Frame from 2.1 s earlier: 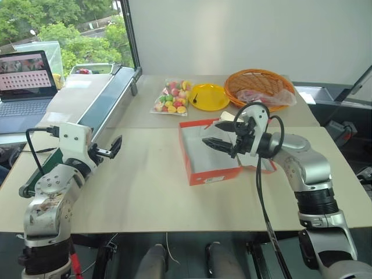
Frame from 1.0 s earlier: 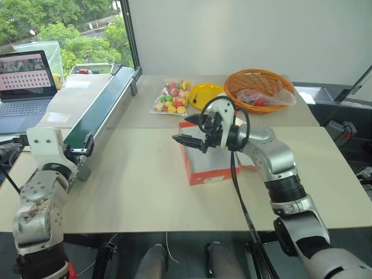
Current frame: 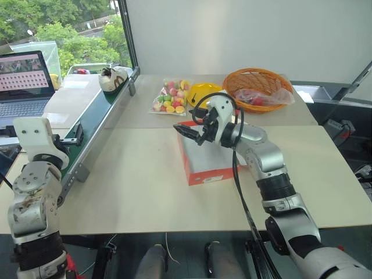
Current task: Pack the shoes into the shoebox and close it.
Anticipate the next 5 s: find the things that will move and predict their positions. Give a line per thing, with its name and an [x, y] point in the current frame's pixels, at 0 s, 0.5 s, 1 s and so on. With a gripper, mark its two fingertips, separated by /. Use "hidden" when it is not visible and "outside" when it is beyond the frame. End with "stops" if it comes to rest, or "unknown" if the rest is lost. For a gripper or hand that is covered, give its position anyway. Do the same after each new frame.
white sneaker with brown logo: [113, 79] [102, 92] [88, 109] [71, 131] [75, 128] [107, 101] [159, 61] [177, 54] [188, 67] [206, 124] [217, 146]
left gripper: [80, 122]/[48, 121] [68, 131]/[36, 130] [65, 141]/[37, 139] [66, 153]/[41, 149] [79, 146]/[55, 142] [111, 121]/[86, 117] [162, 87]/[132, 80] [182, 82]/[150, 77] [189, 91]/[158, 89] [180, 121]/[155, 111] [177, 126]/[152, 114]
right gripper: [173, 126]/[188, 110] [171, 128]/[186, 112] [169, 129]/[184, 113] [169, 129]/[184, 113] [169, 127]/[185, 112] [172, 105]/[186, 96] [179, 55]/[187, 58] [182, 47]/[188, 53] [188, 64]/[193, 66] [204, 122]/[208, 114] [213, 143]/[216, 132]

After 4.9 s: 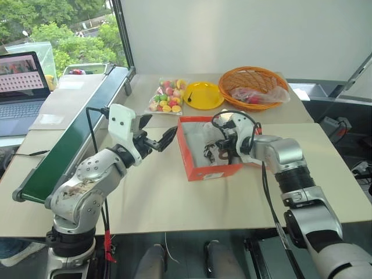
white sneaker with brown logo: hidden hidden [121, 56] [113, 73] [103, 87] [91, 103] [76, 123] [62, 140] [80, 121] [140, 83] [177, 76]
left gripper: [177, 126]/[152, 115] [177, 125]/[152, 114] [151, 128]/[124, 119] [104, 126]/[74, 123] [80, 138]/[51, 142] [77, 138]/[51, 140] [82, 136]/[56, 137] [67, 143]/[49, 144] [78, 123]/[65, 124] [136, 88]/[124, 88] [174, 81]/[162, 83]
right gripper: [215, 144]/[218, 133] [203, 142]/[210, 126] [183, 115]/[199, 103] [165, 134]/[177, 117] [158, 142]/[170, 123] [158, 146]/[169, 126] [158, 148]/[170, 127] [161, 148]/[173, 128] [166, 120]/[175, 110] [174, 72]/[180, 77] [183, 65]/[188, 70]

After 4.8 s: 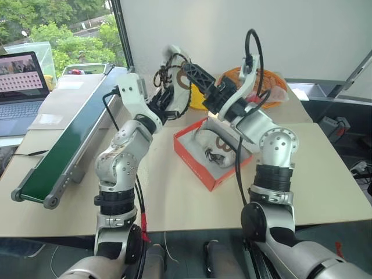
white sneaker with brown logo: [176, 81] [179, 68] [185, 61] [189, 75] [199, 112] [203, 139] [205, 142] [206, 144] [210, 136] [212, 135] [215, 144]
orange shoebox with hinged lid: [220, 151] [220, 151] [220, 151] [220, 151] [220, 151] [220, 150] [222, 150] [224, 149] [223, 146] stops
left gripper: [173, 86]/[161, 87] [175, 74]/[163, 77] [181, 68]/[169, 72] [179, 76]/[165, 78] [169, 92]/[153, 91] [167, 107]/[150, 103] [168, 130]/[153, 121] [170, 152]/[157, 139] [169, 158]/[157, 145] [169, 160]/[157, 147] [172, 161]/[160, 147]
right gripper: [183, 65]/[188, 70] [183, 66]/[189, 71] [185, 69]/[190, 73] [190, 85]/[195, 86] [201, 118]/[206, 113] [207, 143]/[212, 134] [208, 146]/[214, 137] [210, 149]/[216, 139] [213, 139]/[219, 131] [216, 138]/[221, 129] [216, 146]/[223, 137]

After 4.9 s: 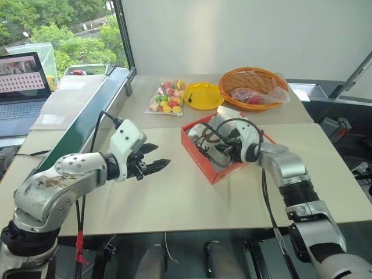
white sneaker with brown logo: [219, 146] [223, 148] [228, 149] [233, 150] [230, 149] [226, 149] [224, 144] [210, 139] [194, 141] [193, 145] [193, 145]
white sneaker with brown logo: [213, 144] [223, 146] [232, 147] [242, 149] [239, 148] [236, 148] [234, 142] [219, 134] [202, 136] [201, 143] [201, 143]
orange shoebox with hinged lid: [224, 145] [231, 146] [238, 147] [245, 148] [242, 146] [239, 145] [237, 140] [228, 135] [220, 136] [218, 140] [213, 141]
left gripper: [171, 160]/[159, 146] [175, 161]/[163, 147] [180, 162]/[168, 148] [184, 162]/[173, 147] [190, 156]/[181, 140] [196, 151]/[189, 133] [194, 148]/[187, 131] [194, 147]/[187, 129] [196, 145]/[189, 127] stops
right gripper: [215, 147]/[221, 138] [221, 142]/[231, 133] [227, 137]/[241, 129] [245, 137]/[259, 130] [257, 150]/[267, 140] [269, 163]/[275, 151] [264, 148]/[269, 137] [249, 145]/[257, 133] [230, 154]/[240, 142] [232, 162]/[243, 151] [239, 160]/[249, 149]

